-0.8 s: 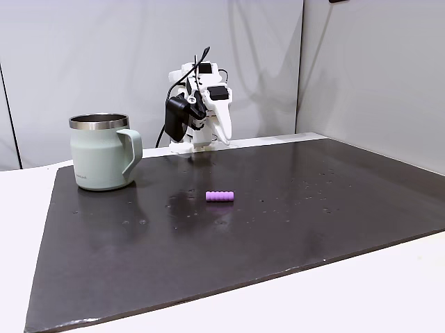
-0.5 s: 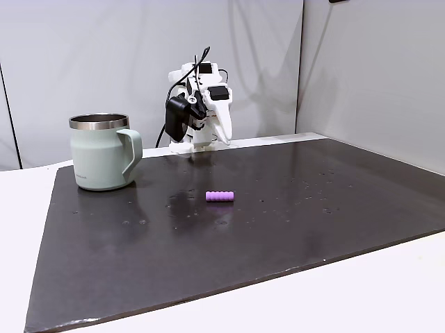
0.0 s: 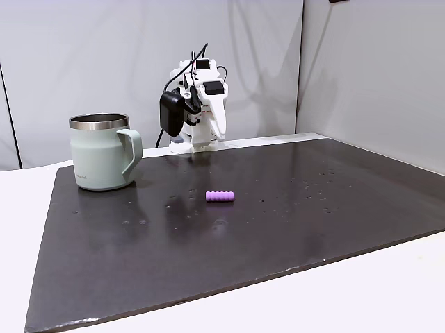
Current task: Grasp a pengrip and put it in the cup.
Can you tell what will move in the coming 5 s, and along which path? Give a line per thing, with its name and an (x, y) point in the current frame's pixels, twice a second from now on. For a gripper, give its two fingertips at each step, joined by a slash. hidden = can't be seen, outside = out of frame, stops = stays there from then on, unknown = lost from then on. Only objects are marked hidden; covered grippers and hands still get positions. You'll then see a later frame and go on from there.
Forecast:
purple pen grip: (220, 196) (220, 196) (220, 196) (220, 196) (220, 196) (220, 195) (214, 146) (208, 97) (180, 80) (137, 86) (112, 93)
white robot gripper: (222, 139)/(222, 137) (221, 149)/(224, 146) (220, 159)/(226, 154) (219, 169)/(228, 162) (220, 194)/(229, 183) (220, 203)/(228, 195) (215, 151)/(220, 146) (210, 99)/(212, 97) (182, 82)/(185, 81) (138, 88)/(144, 86) (113, 96)/(119, 94)

